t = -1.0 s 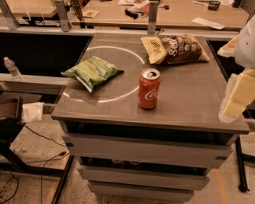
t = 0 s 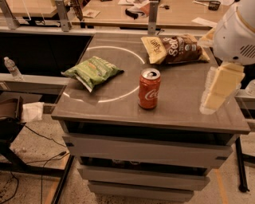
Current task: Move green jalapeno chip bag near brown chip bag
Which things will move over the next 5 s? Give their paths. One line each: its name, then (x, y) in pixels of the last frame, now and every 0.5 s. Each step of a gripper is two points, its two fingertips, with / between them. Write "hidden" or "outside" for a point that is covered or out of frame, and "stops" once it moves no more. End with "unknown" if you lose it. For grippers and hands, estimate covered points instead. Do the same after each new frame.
robot gripper: (207, 111)/(199, 43) (186, 107)/(177, 38) (165, 100)/(156, 31) (153, 96)/(146, 24) (136, 87)/(128, 13) (117, 81)/(105, 7) (101, 83)/(82, 13) (91, 95)/(77, 29) (92, 95)/(84, 37) (90, 96)/(86, 44) (85, 94)/(90, 52)

